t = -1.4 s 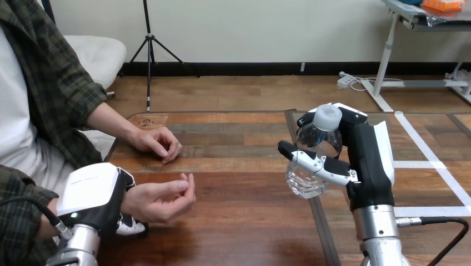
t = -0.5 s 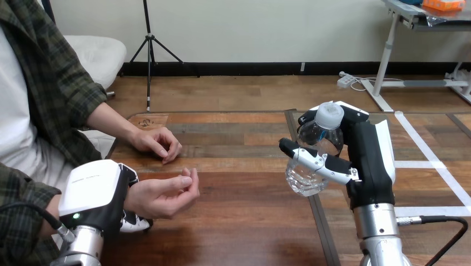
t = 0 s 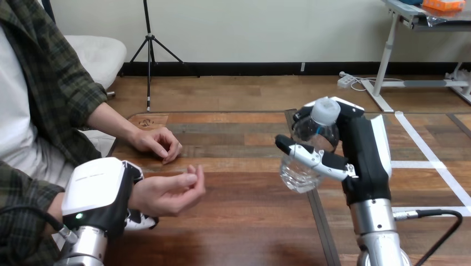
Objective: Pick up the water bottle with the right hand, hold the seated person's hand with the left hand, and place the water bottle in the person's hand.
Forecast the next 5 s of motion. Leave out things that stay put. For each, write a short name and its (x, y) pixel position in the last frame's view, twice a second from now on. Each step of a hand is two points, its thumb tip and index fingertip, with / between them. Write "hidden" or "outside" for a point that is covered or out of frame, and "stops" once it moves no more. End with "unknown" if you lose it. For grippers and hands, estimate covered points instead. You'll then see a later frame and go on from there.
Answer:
clear plastic water bottle: (310, 148) (305, 143) (301, 139) (295, 133) (293, 128) (292, 128) (293, 128) (294, 128) (296, 129) stops
left robot hand: (156, 221)/(141, 181) (165, 218)/(150, 175) (174, 214)/(158, 169) (184, 210)/(169, 164) (190, 210)/(177, 163) (195, 218)/(185, 169) (204, 225)/(198, 172) (215, 224)/(210, 168) (222, 221)/(217, 166) (225, 220)/(219, 165) (227, 218)/(220, 164)
right robot hand: (277, 139)/(294, 118) (272, 135)/(289, 114) (267, 131)/(285, 110) (261, 124)/(279, 103) (260, 119)/(277, 97) (259, 118)/(276, 96) (259, 119)/(276, 97) (261, 119)/(278, 97) (263, 119)/(280, 97) stops
human hand on the left: (166, 155)/(164, 162) (167, 155)/(165, 162) (167, 155)/(165, 162) (168, 155)/(168, 161) (168, 155)/(172, 160) stops
human hand on the right: (197, 178)/(200, 165) (205, 174)/(213, 164) (213, 169)/(227, 162) (224, 167)/(240, 162) (233, 169)/(253, 167) (241, 176)/(261, 180) (248, 177)/(267, 185) (256, 170)/(276, 177) (262, 169)/(285, 175) (263, 169)/(288, 175) (263, 168)/(289, 173)

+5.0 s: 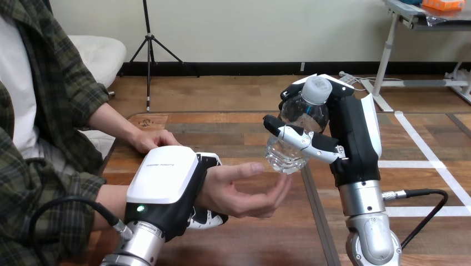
clear plastic water bottle: (298, 128) (297, 128) (296, 128) (294, 128) (291, 129) (290, 129) (289, 130) (284, 132) (277, 141) (273, 149) (271, 150)
right robot hand: (265, 118)/(281, 96) (264, 119)/(280, 97) (262, 119)/(279, 97) (260, 120)/(277, 98) (258, 121)/(274, 98) (257, 121)/(273, 98) (256, 122)/(272, 99) (250, 127)/(266, 102) (242, 139)/(257, 112) (238, 151)/(251, 123) (235, 158)/(249, 129)
human hand on the right: (263, 168)/(289, 173) (262, 167)/(289, 173) (262, 167)/(289, 173) (262, 168)/(289, 173) (265, 171)/(290, 174) (267, 172)/(291, 175) (268, 172)/(291, 175) (266, 172)/(290, 175) (262, 170)/(290, 177) (256, 164)/(289, 179) (249, 157)/(287, 181)

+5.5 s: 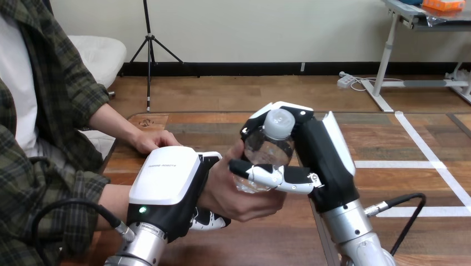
left robot hand: (230, 221)/(221, 158) (230, 222)/(222, 157) (230, 222)/(222, 157) (230, 222)/(222, 157) (230, 222)/(222, 156) (229, 222)/(226, 148) (228, 223)/(225, 135) (229, 224)/(222, 126) (235, 223)/(222, 125) (240, 224)/(225, 125) (250, 229)/(233, 126)
right robot hand: (230, 165)/(242, 134) (225, 167)/(238, 135) (226, 167)/(238, 135) (225, 167)/(238, 135) (225, 167)/(237, 135) (224, 167)/(237, 135) (226, 167)/(237, 126) (226, 169)/(235, 105) (225, 175)/(241, 86) (227, 179)/(247, 79) (229, 177)/(251, 76)
human hand on the right: (242, 142)/(283, 181) (238, 142)/(280, 182) (238, 142)/(280, 182) (238, 142)/(280, 182) (238, 142)/(279, 182) (238, 142)/(278, 182) (237, 143)/(277, 182) (236, 144)/(276, 182) (238, 145)/(275, 180) (241, 148)/(274, 178) (242, 151)/(272, 176)

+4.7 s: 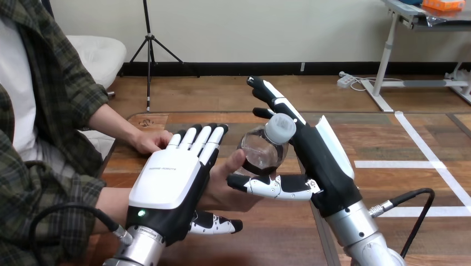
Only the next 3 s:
clear plastic water bottle: (262, 153) (260, 154) (258, 154) (248, 157) (225, 156) (198, 156) (173, 158)
left robot hand: (242, 226)/(226, 126) (256, 231)/(238, 127) (269, 236)/(251, 128) (277, 235)/(257, 121) (280, 229)/(255, 117) (277, 210)/(250, 113) (257, 171)/(241, 107)
right robot hand: (227, 180)/(248, 79) (230, 175)/(253, 73) (233, 170)/(258, 68) (241, 162)/(273, 63) (256, 145)/(287, 60) (275, 129)/(299, 60) (293, 116)/(304, 63)
human hand on the right: (242, 151)/(274, 177) (242, 151)/(271, 176) (241, 152)/(268, 175) (230, 154)/(260, 174) (208, 156)/(239, 173) (181, 156)/(214, 172) (156, 157)/(190, 171)

